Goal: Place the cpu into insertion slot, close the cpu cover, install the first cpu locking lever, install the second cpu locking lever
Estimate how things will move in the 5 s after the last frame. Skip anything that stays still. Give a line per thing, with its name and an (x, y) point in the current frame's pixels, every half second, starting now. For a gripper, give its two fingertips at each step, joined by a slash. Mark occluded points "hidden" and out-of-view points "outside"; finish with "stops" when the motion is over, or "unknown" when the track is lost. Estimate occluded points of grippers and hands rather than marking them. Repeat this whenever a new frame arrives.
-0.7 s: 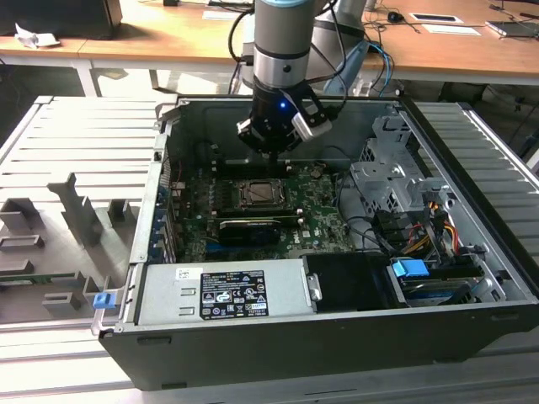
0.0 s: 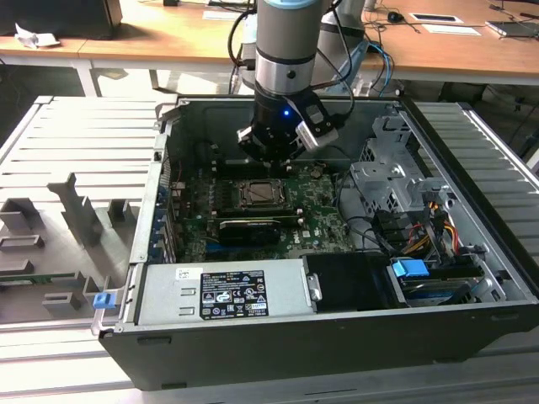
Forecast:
gripper: (273, 175)/(273, 175) (274, 190)/(274, 190) (274, 197)/(274, 197) (265, 198)/(265, 198) (252, 199)/(252, 199) (248, 203)/(248, 203) (246, 199)/(246, 199) (245, 201)/(245, 201) (245, 202)/(244, 202) (250, 202)/(250, 202) (251, 203)/(251, 203)

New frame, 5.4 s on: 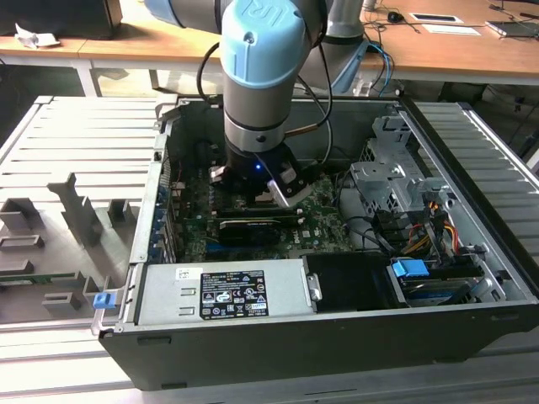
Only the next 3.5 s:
gripper: (250, 205)/(250, 205) (242, 206)/(242, 206) (242, 209)/(241, 209) (241, 209)/(241, 210) (240, 209)/(240, 209) (240, 210)/(239, 210) (238, 208)/(238, 208) (238, 203)/(238, 203)

